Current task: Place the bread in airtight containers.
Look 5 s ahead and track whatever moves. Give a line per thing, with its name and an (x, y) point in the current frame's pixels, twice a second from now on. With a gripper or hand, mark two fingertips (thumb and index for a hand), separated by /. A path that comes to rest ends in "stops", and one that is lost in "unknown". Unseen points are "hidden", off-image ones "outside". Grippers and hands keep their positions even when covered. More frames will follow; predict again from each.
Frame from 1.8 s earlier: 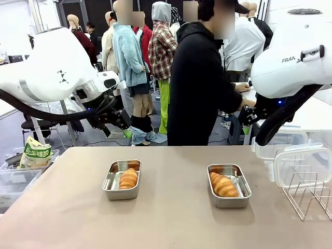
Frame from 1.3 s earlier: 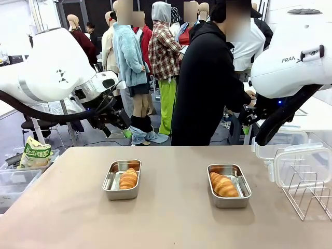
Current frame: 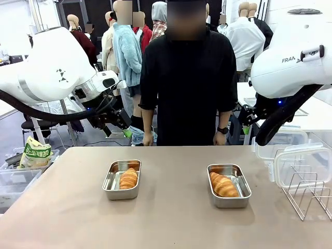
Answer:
hand on the left: (152, 142)/(149, 148) (154, 144)/(152, 150) (152, 145)/(149, 151) (147, 145)/(144, 151) (145, 145)/(142, 150) stops
hand on the right: (214, 143)/(217, 148) (216, 143)/(219, 149) (210, 143)/(212, 148) (205, 143)/(208, 149) stops
robot's right gripper: (274, 132)/(246, 132) (274, 132)/(246, 132) (287, 130)/(264, 133) (300, 135)/(294, 143) (299, 133)/(304, 144) (295, 129)/(300, 140) (276, 134)/(293, 147) (294, 143)/(313, 155) (293, 151)/(311, 162) (290, 154)/(307, 166) (295, 160)/(303, 166)

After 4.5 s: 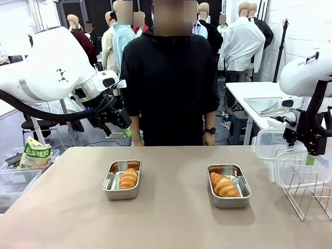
clear plastic lid: (303, 167) (304, 168) (305, 166) (308, 157) (304, 134) (282, 105) (259, 84) (233, 75) (234, 72) stops
hand on the left: (143, 145)/(141, 150) (144, 145)/(142, 150) (144, 145)/(142, 150) (144, 145)/(142, 150) (144, 145)/(142, 151) (145, 145)/(142, 151) (145, 145)/(143, 151) (146, 145)/(144, 151) (148, 145)/(145, 151) (163, 125)/(162, 131) (200, 70)/(203, 78)
hand on the right: (203, 142)/(206, 148) (203, 142)/(206, 148) (202, 142)/(205, 148) (202, 142)/(205, 148) (202, 142)/(205, 148) (203, 142)/(205, 147) (203, 141)/(205, 147) (202, 141)/(205, 146) (203, 141)/(206, 146) (217, 121)/(223, 124) (258, 70)/(270, 69)
robot's right gripper: (290, 154)/(307, 166) (295, 160)/(303, 166) (298, 162)/(300, 163) (300, 158)/(302, 159) (310, 126)/(311, 127) (287, 94)/(289, 96) (251, 74)/(252, 76) (232, 69)/(233, 71) stops

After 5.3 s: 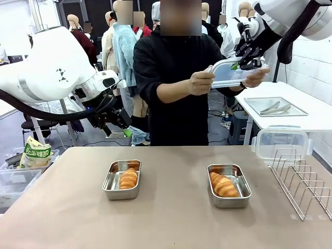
clear plastic lid: (236, 72) (236, 72) (236, 72) (236, 71) (234, 71) (234, 73) (233, 75) (233, 117) (232, 168) (231, 179) (230, 180)
hand on the left: (211, 68)/(215, 76) (211, 68)/(215, 76) (211, 68)/(215, 76) (211, 68)/(215, 75) (210, 67)/(214, 75) (209, 69)/(214, 76) (209, 71)/(213, 78) (213, 115)/(214, 125) (219, 170)/(216, 182) (219, 183)/(213, 196) (216, 183)/(211, 195)
hand on the right: (260, 67)/(269, 70) (261, 67)/(269, 70) (261, 66)/(270, 69) (261, 66)/(269, 69) (260, 66)/(268, 68) (259, 68)/(267, 70) (258, 70)/(266, 72) (251, 111)/(262, 114) (244, 162)/(257, 167) (242, 173)/(254, 179) (242, 175)/(249, 177)
robot's right gripper: (233, 67)/(233, 69) (233, 66)/(233, 69) (233, 66)/(233, 69) (232, 63)/(234, 69) (230, 58)/(236, 75) (230, 59)/(238, 79) (231, 58)/(239, 78) (231, 58)/(239, 78) (231, 58)/(239, 78) (231, 58)/(239, 78) (233, 61)/(241, 80)

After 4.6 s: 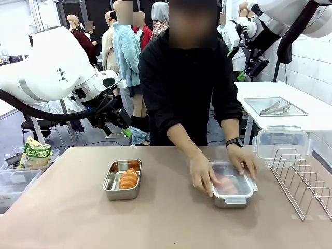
hand on the left: (219, 183)/(212, 196) (215, 183)/(210, 195) (237, 192)/(236, 202) (211, 160)/(210, 169) (163, 132)/(159, 141) (156, 140)/(153, 147) (151, 144)/(148, 150) (147, 145)/(145, 150) stops
hand on the right: (242, 173)/(254, 179) (242, 175)/(248, 177) (222, 164)/(227, 170) (217, 152)/(226, 155) (215, 142)/(218, 145) (213, 142)/(216, 146) (209, 142)/(212, 148) (205, 142)/(208, 148) (203, 141)/(206, 147) stops
robot's right gripper: (231, 58)/(239, 78) (237, 64)/(246, 83) (280, 80)/(292, 95) (283, 105)/(295, 117) (288, 104)/(299, 116) (287, 106)/(299, 118) (287, 105)/(299, 117) (281, 107)/(292, 118) (278, 115)/(288, 124) (277, 130)/(287, 137) (275, 132)/(285, 139)

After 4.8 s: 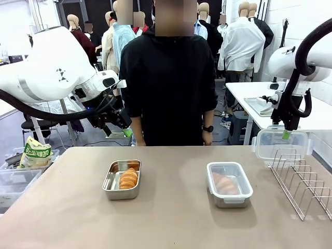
clear plastic lid: (282, 145) (282, 145) (282, 145) (282, 145) (277, 123) (271, 101) (263, 82) (246, 75) (233, 68) stops
hand on the left: (145, 145)/(143, 150) (145, 145)/(143, 150) (145, 145)/(143, 150) (145, 145)/(143, 150) (145, 145)/(143, 150) (145, 145)/(143, 150) (145, 145)/(143, 150) (146, 145)/(144, 150) (147, 145)/(145, 150) (168, 127)/(169, 133) (207, 73)/(210, 83)
hand on the right: (202, 141)/(205, 147) (202, 141)/(205, 147) (203, 141)/(205, 147) (203, 141)/(205, 147) (203, 141)/(205, 147) (203, 141)/(205, 147) (203, 141)/(205, 147) (203, 141)/(206, 146) (204, 141)/(206, 146) (213, 117)/(214, 124) (245, 74)/(252, 77)
robot's right gripper: (275, 132)/(284, 139) (278, 135)/(287, 141) (280, 141)/(285, 144) (283, 142)/(284, 143) (286, 139)/(287, 140) (295, 111)/(296, 111) (261, 76)/(262, 77) (235, 67)/(236, 68) stops

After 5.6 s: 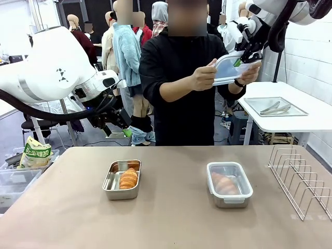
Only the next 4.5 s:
clear plastic lid: (236, 67) (236, 67) (234, 67) (231, 69) (229, 69) (228, 70) (227, 70) (213, 80) (147, 126) (124, 166)
hand on the left: (215, 60)/(217, 70) (215, 59)/(217, 70) (214, 60)/(215, 70) (212, 60)/(213, 71) (210, 61)/(212, 72) (209, 61)/(211, 72) (209, 62)/(210, 73) (196, 72)/(196, 84) (134, 123)/(127, 134) (117, 168)/(102, 178)
hand on the right: (253, 62)/(261, 64) (252, 62)/(261, 63) (250, 63)/(259, 64) (247, 66)/(254, 69) (245, 67)/(253, 70) (244, 67)/(252, 71) (244, 68)/(251, 71) (230, 77)/(236, 81) (163, 121)/(165, 129) (140, 160)/(148, 170)
robot's right gripper: (236, 65)/(237, 66) (236, 65)/(237, 66) (233, 61)/(238, 68) (233, 54)/(242, 69) stops

